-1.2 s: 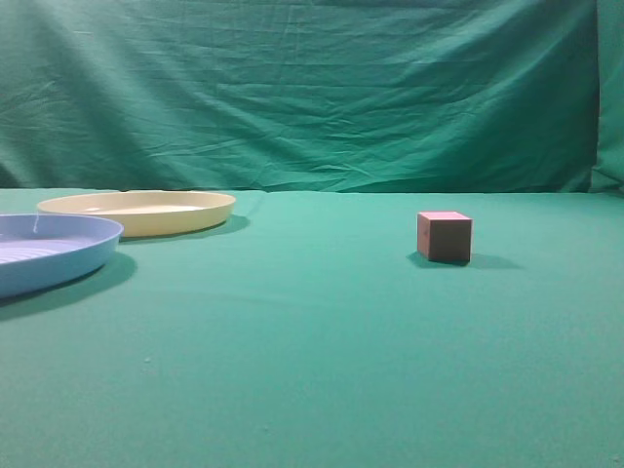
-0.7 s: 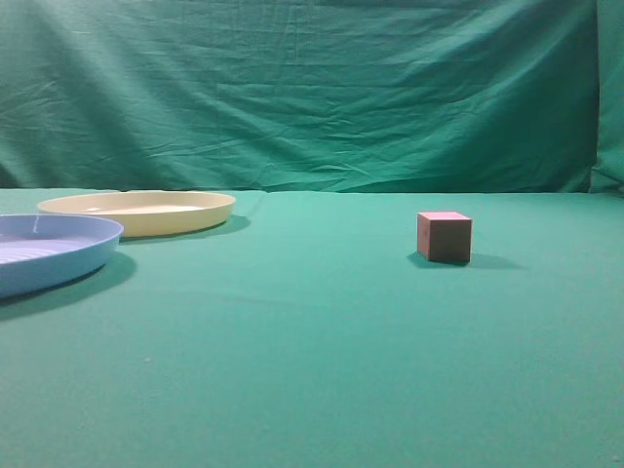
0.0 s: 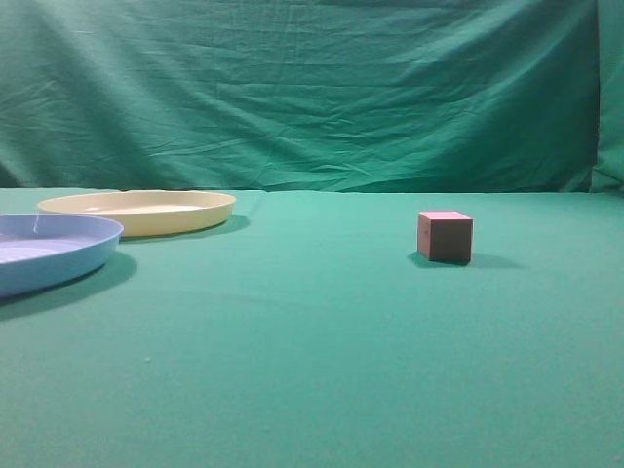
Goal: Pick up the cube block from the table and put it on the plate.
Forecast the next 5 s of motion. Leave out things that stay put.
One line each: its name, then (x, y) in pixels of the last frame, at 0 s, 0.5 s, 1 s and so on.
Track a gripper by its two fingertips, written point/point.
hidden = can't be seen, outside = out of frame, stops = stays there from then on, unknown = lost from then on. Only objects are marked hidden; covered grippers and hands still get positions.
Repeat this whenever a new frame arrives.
reddish-brown cube block: (445, 236) (445, 236) (445, 236) (430, 213) (411, 182) (392, 151) (265, 135) (150, 201) (145, 204) stops
robot's right gripper: outside outside (599, 43)/(599, 43) (431, 158)/(470, 148) (402, 242)/(461, 227) (367, 163)/(393, 160) (190, 118)/(215, 117) (118, 203)/(167, 191) (179, 27)/(196, 30) outside outside

